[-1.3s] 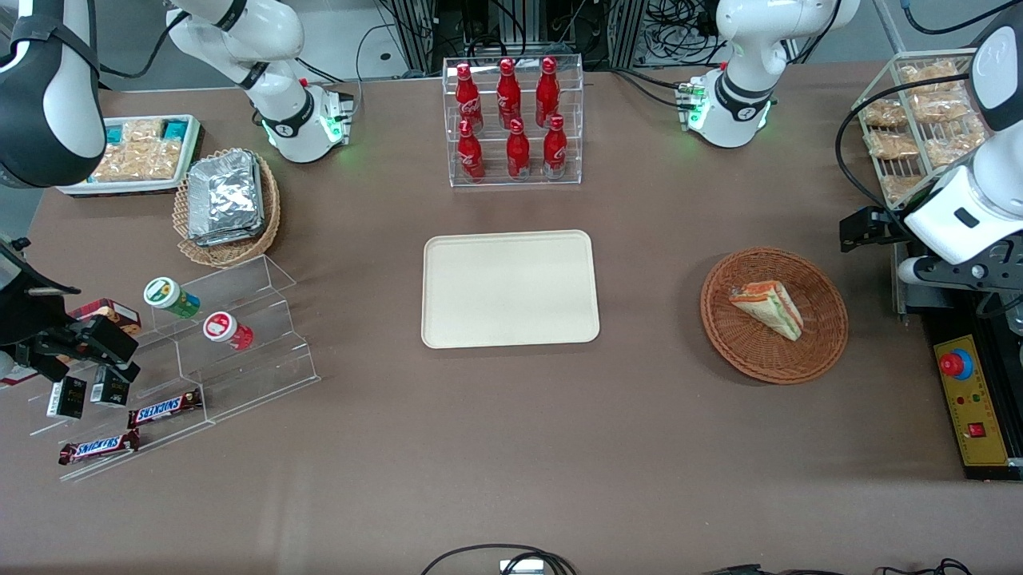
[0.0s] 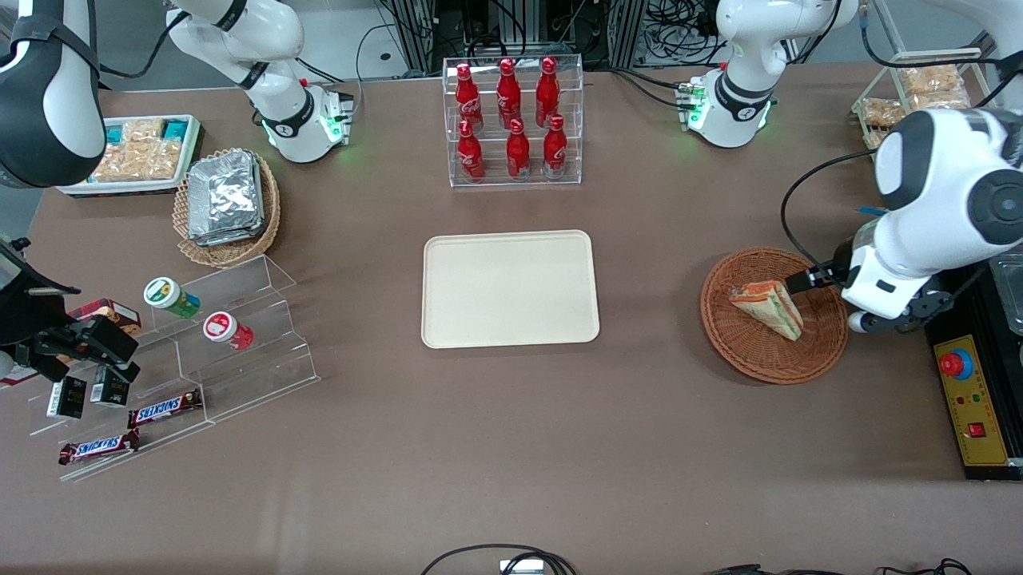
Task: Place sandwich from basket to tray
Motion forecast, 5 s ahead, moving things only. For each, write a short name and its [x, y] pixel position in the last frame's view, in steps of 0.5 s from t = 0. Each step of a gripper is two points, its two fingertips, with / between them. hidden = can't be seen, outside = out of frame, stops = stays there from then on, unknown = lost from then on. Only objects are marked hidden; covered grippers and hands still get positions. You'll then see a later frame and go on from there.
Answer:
wrapped triangular sandwich: [770, 307] [770, 307] [770, 307] [770, 307] [770, 307] [770, 307] [787, 307] [785, 301] [714, 293] [635, 284] [561, 276]
gripper: [794, 287]/[844, 271] [770, 298]/[811, 276] [763, 304]/[800, 281] [765, 308]/[797, 285] [756, 311]/[786, 287] [762, 307]/[774, 297] [778, 303]/[786, 297] [784, 292]/[794, 289] [682, 283]/[693, 283] [604, 257]/[614, 258] [556, 254]/[566, 256]

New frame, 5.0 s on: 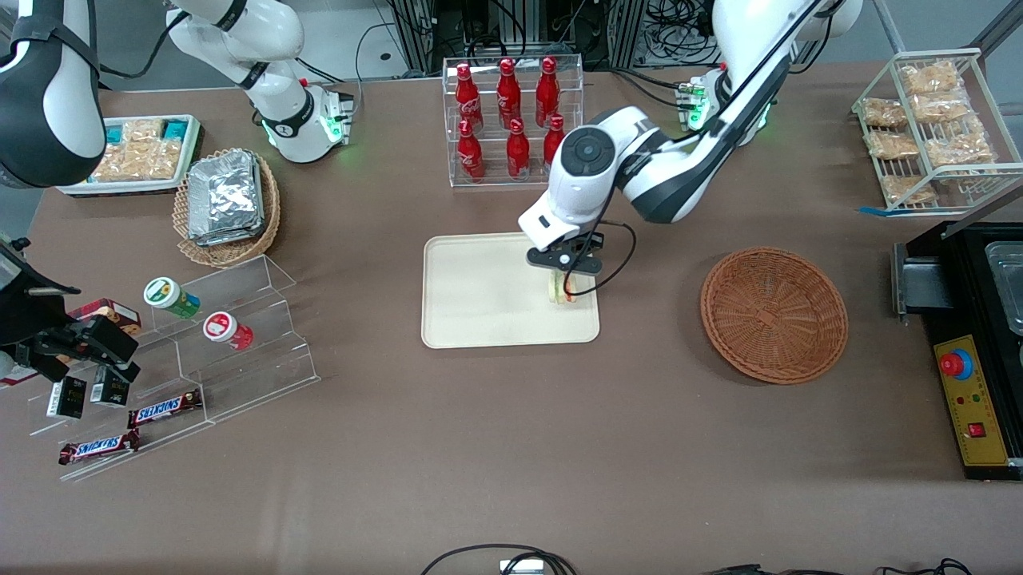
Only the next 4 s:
gripper: [557, 254]/[566, 255] [555, 268]/[564, 269] [548, 265]/[563, 267] [533, 266]/[573, 269] [543, 297]/[588, 293] [608, 324]/[656, 306] [685, 337]/[734, 312] [762, 302]/[820, 279] [841, 268]/[905, 252]

